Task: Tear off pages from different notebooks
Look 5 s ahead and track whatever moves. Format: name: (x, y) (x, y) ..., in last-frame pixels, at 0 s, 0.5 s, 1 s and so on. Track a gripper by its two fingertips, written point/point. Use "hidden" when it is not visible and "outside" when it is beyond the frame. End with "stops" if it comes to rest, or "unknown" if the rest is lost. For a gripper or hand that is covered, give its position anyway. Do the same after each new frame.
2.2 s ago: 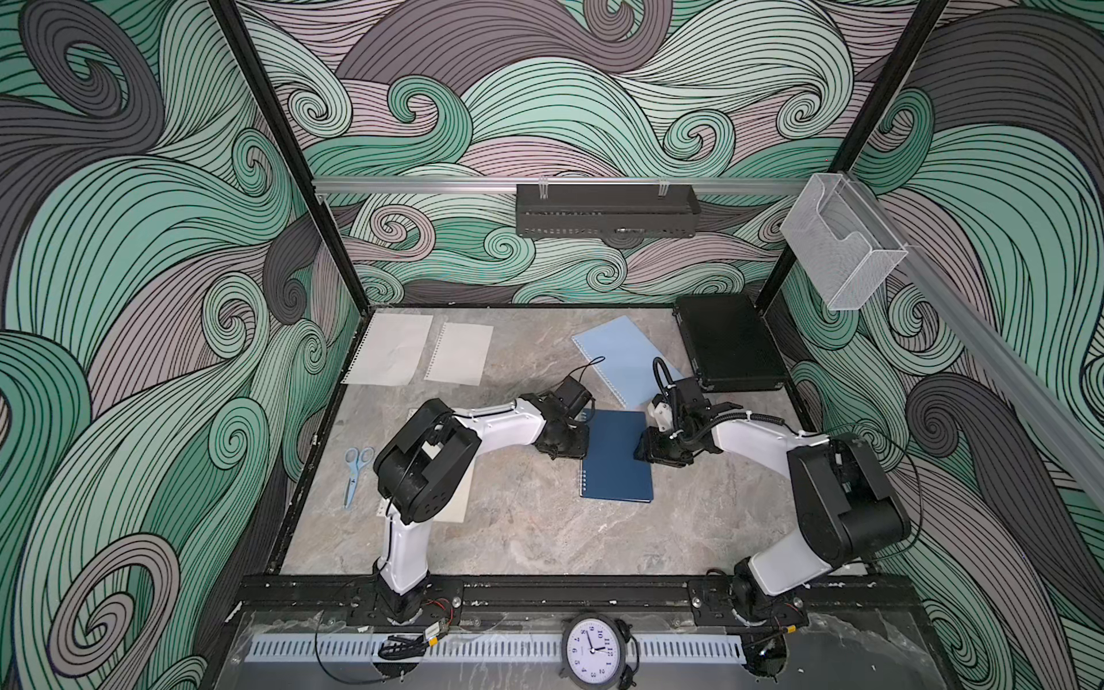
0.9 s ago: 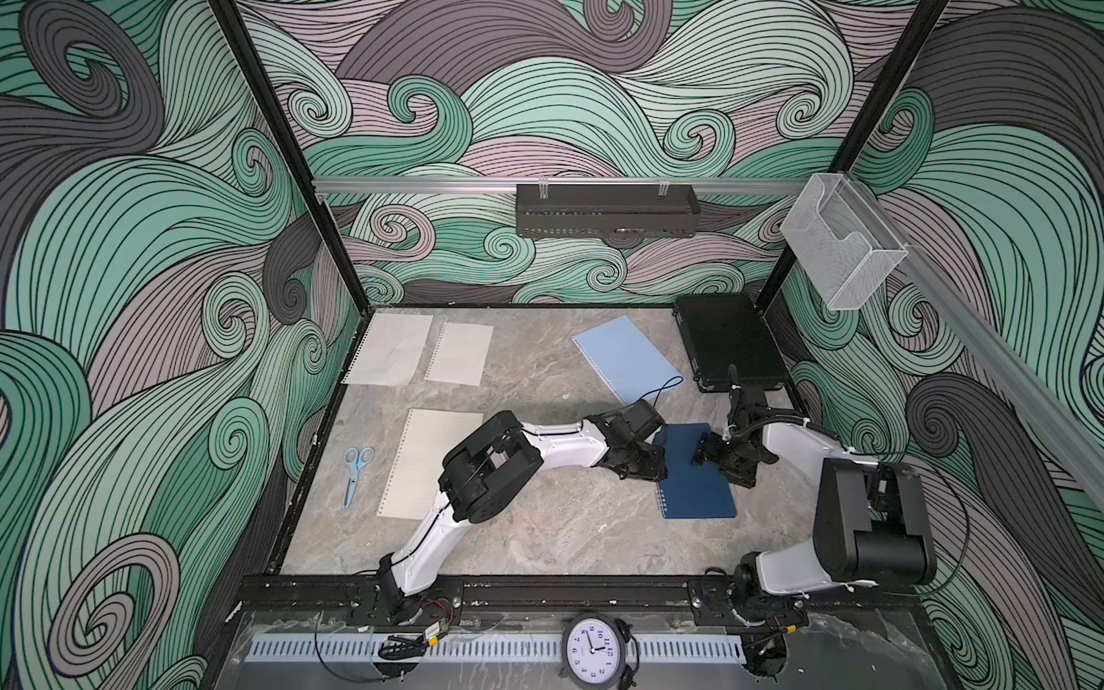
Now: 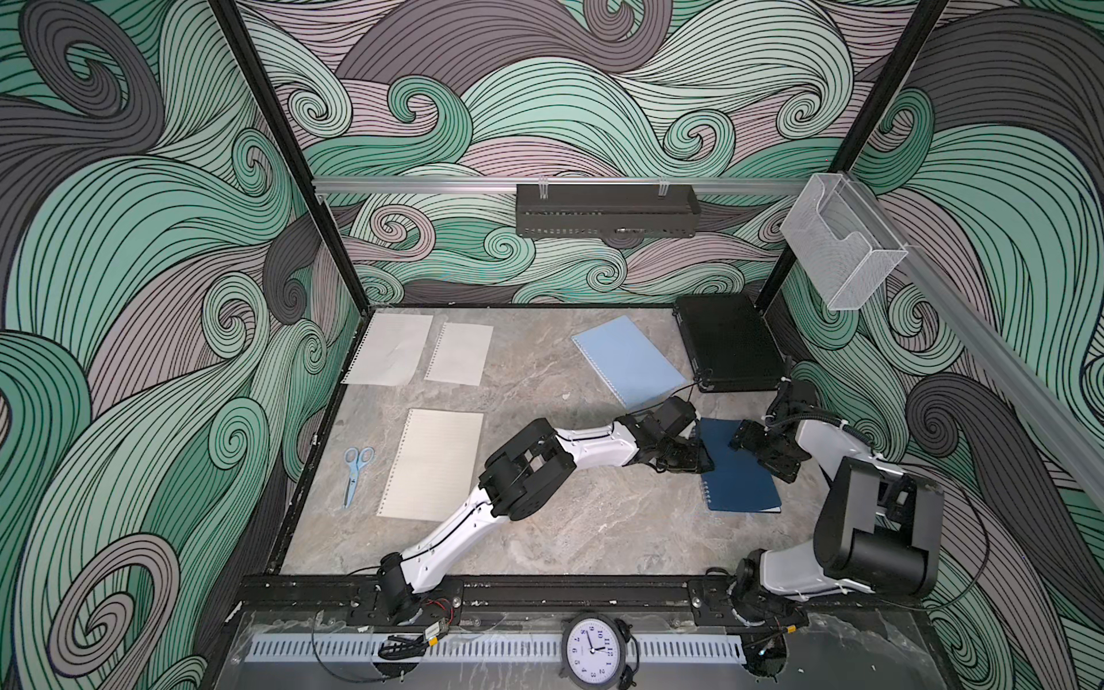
light blue spiral notebook: (626, 361) (626, 361) (626, 361) (626, 361) (626, 361) (626, 362) (615, 380) (593, 416) (594, 430) stops
robot's left gripper: (704, 471)/(715, 471) (679, 478)/(699, 482) (638, 468)/(660, 473) (554, 452)/(575, 450) (530, 452)/(552, 449) (513, 459)/(536, 454) (510, 460)/(534, 455) (510, 456)/(534, 451) (522, 446)/(543, 442) (542, 442)/(559, 439) (551, 441)/(566, 439)
robot's right gripper: (731, 447)/(767, 470) (726, 438)/(763, 462) (732, 426)/(772, 452) (686, 404)/(722, 414) (623, 394)/(646, 390) (613, 400)/(627, 395) (608, 407)/(613, 405) (571, 467)/(584, 462) (570, 452)/(601, 445) (608, 434)/(635, 434) (607, 433)/(632, 434)

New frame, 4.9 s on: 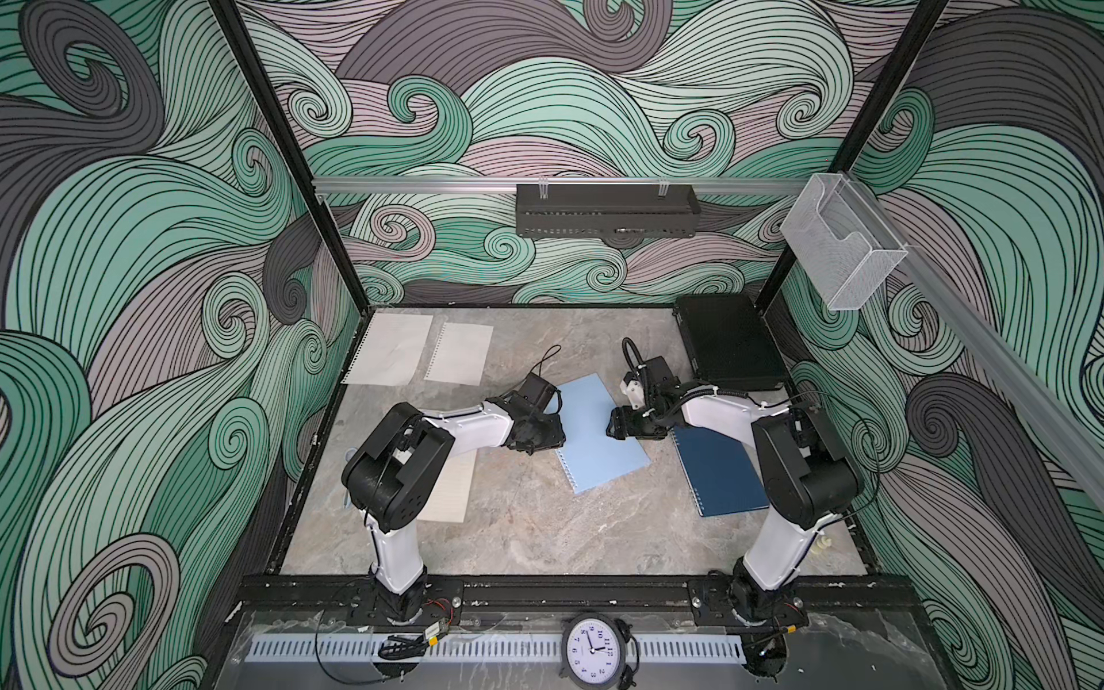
robot's left gripper: (549, 442)/(565, 439) (559, 436)/(572, 434) (570, 440)/(581, 439) (574, 438)/(585, 437) (573, 438)/(587, 436) (568, 434)/(583, 432) (537, 418)/(553, 416) (503, 430)/(519, 426) (500, 428)/(516, 424) (477, 437)/(494, 435) (467, 430)/(484, 429)
robot's right gripper: (608, 433)/(633, 433) (612, 434)/(636, 433) (616, 449)/(634, 449) (623, 447)/(635, 447) (616, 444)/(641, 445) (592, 440)/(619, 436) (546, 446)/(575, 433) (548, 443)/(581, 426) (572, 439)/(607, 429) (608, 453)/(645, 452) (615, 452)/(653, 454)

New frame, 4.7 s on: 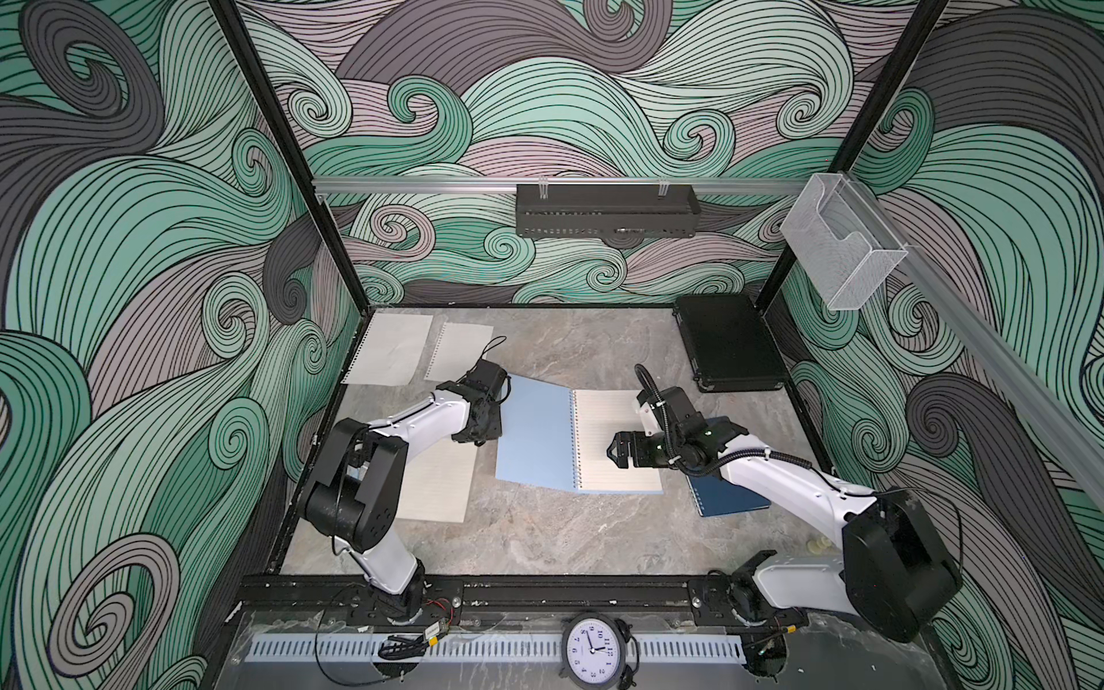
robot's left gripper: (472, 432)/(489, 430) (467, 428)/(484, 427) (498, 416)/(519, 416) (561, 416)/(589, 423) (602, 434)/(639, 453) (624, 446)/(656, 471) (620, 448)/(647, 474) (624, 457)/(641, 473) (625, 459)/(628, 462) stops
robot's right gripper: (609, 453)/(646, 453) (622, 450)/(661, 453) (622, 450)/(659, 455) (643, 448)/(680, 458) (674, 439)/(708, 458) (677, 438)/(708, 459) (678, 437)/(708, 457) (672, 441)/(701, 462) (654, 445)/(680, 463) (645, 447)/(668, 464) (638, 456)/(660, 472)

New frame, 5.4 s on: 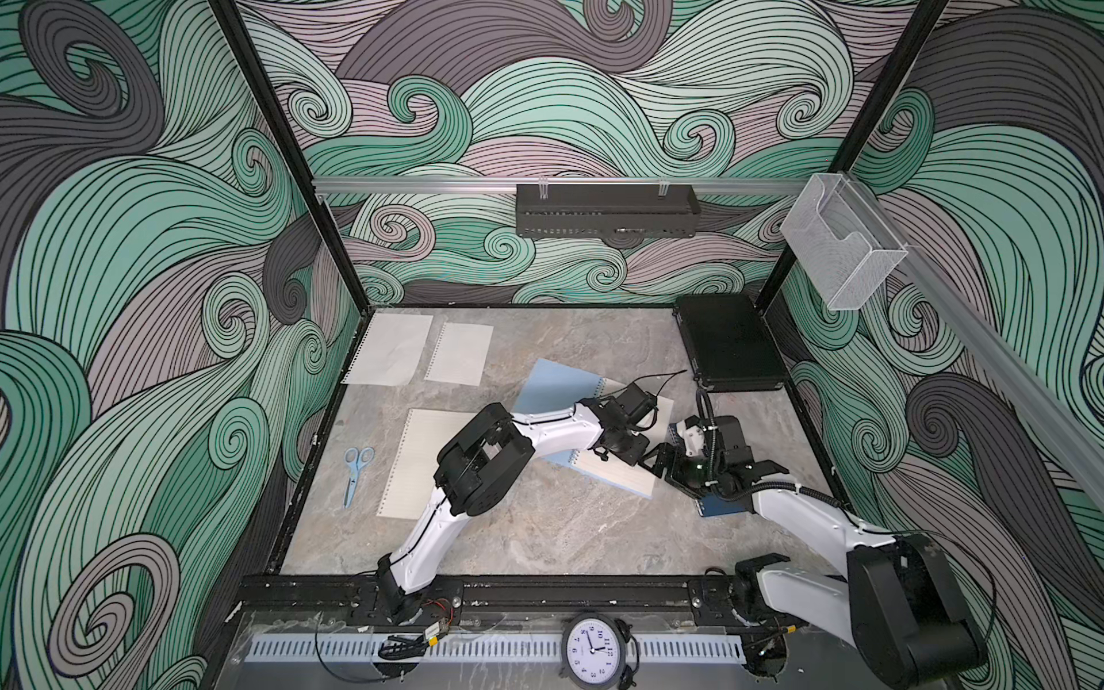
light blue spiral notebook: (588, 426) (559, 400) (563, 407) (568, 414) (568, 415) (568, 416) (568, 417) (568, 419) (568, 419) (578, 426) (580, 428)
robot's left gripper: (627, 450)/(631, 452) (588, 428)/(606, 436) (581, 435)/(602, 445) (600, 441)/(624, 451) (585, 440)/(619, 459) (585, 450)/(613, 474) (590, 459)/(608, 474) (594, 465)/(596, 466) (596, 465)/(596, 465) (617, 468)/(617, 468) (620, 469)/(620, 469)
robot's right gripper: (639, 462)/(664, 477) (652, 444)/(676, 461) (650, 445)/(674, 462) (653, 441)/(677, 458) (652, 441)/(676, 457) (636, 454)/(660, 469) (633, 454)/(656, 469) (628, 451)/(651, 467) stops

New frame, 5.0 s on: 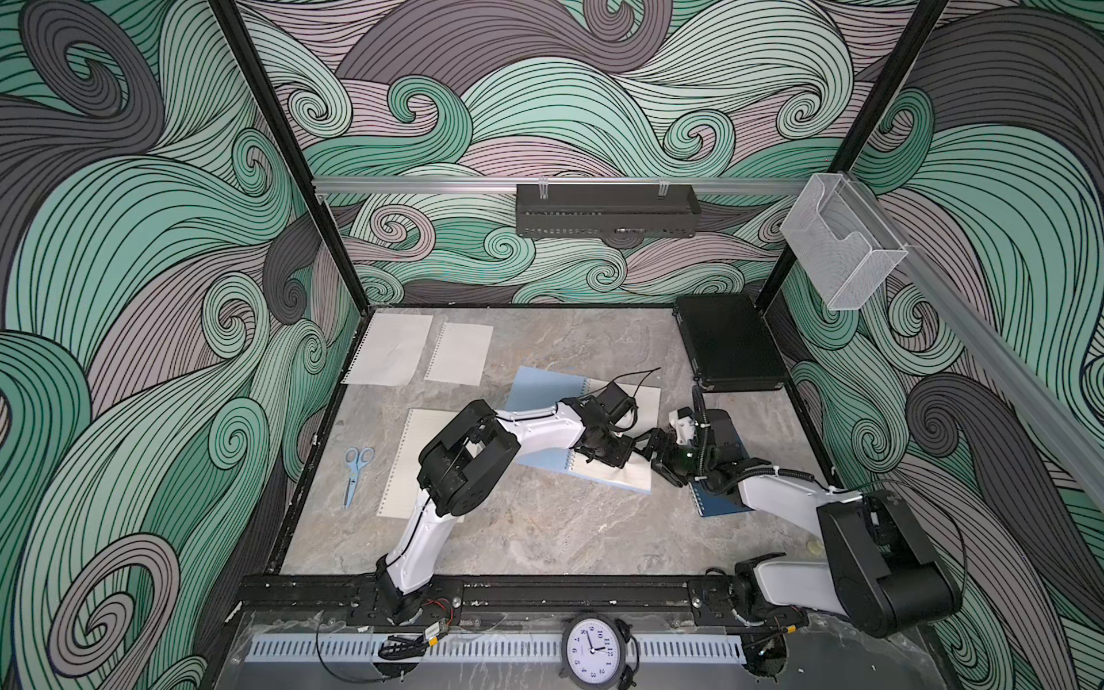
robot's left gripper: (620, 469)/(620, 469) (624, 470)/(624, 470) (628, 471)/(628, 471) (628, 471)/(628, 471) (622, 460)/(633, 465) (602, 437)/(625, 449) (597, 429)/(631, 450) (597, 434)/(622, 452) (605, 446)/(611, 451) stops
robot's right gripper: (627, 444)/(647, 463) (631, 442)/(650, 462) (638, 440)/(657, 461) (641, 440)/(661, 460) (658, 432)/(678, 454) (664, 434)/(685, 455) (654, 444)/(675, 463) (639, 446)/(661, 464) (634, 443)/(654, 461) (633, 437)/(652, 457) (630, 434)/(647, 456)

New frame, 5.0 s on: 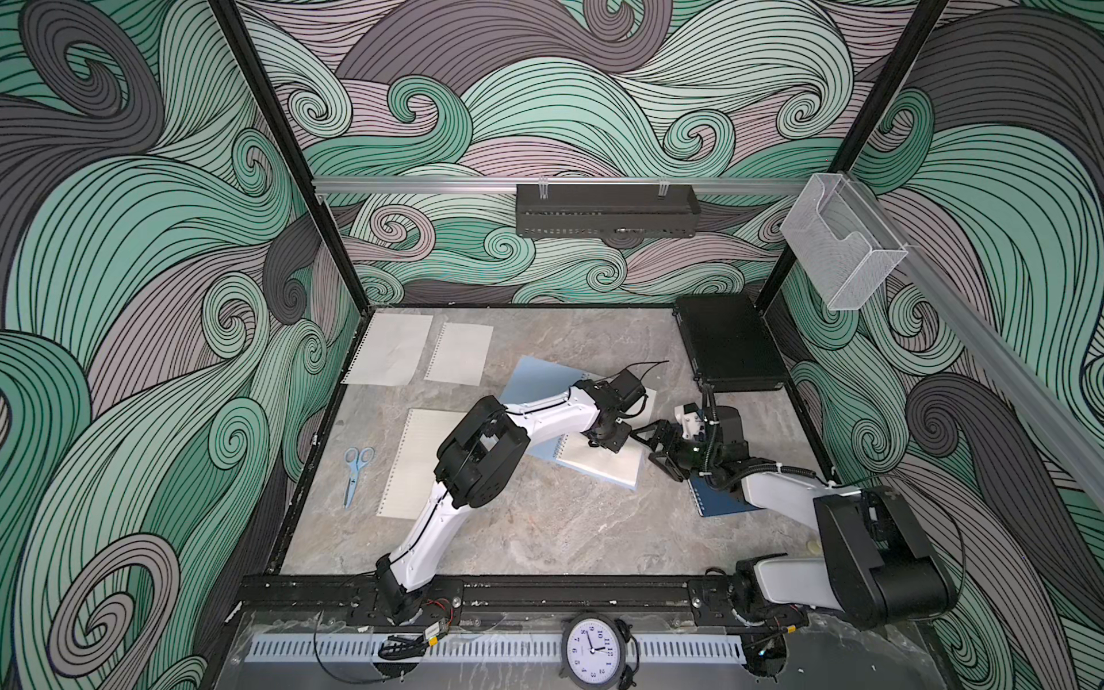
robot's left gripper: (606, 448)/(606, 448) (605, 446)/(605, 446) (607, 440)/(611, 443) (602, 429)/(625, 442) (593, 418)/(623, 436) (593, 423)/(607, 432) (598, 427)/(599, 427) stops

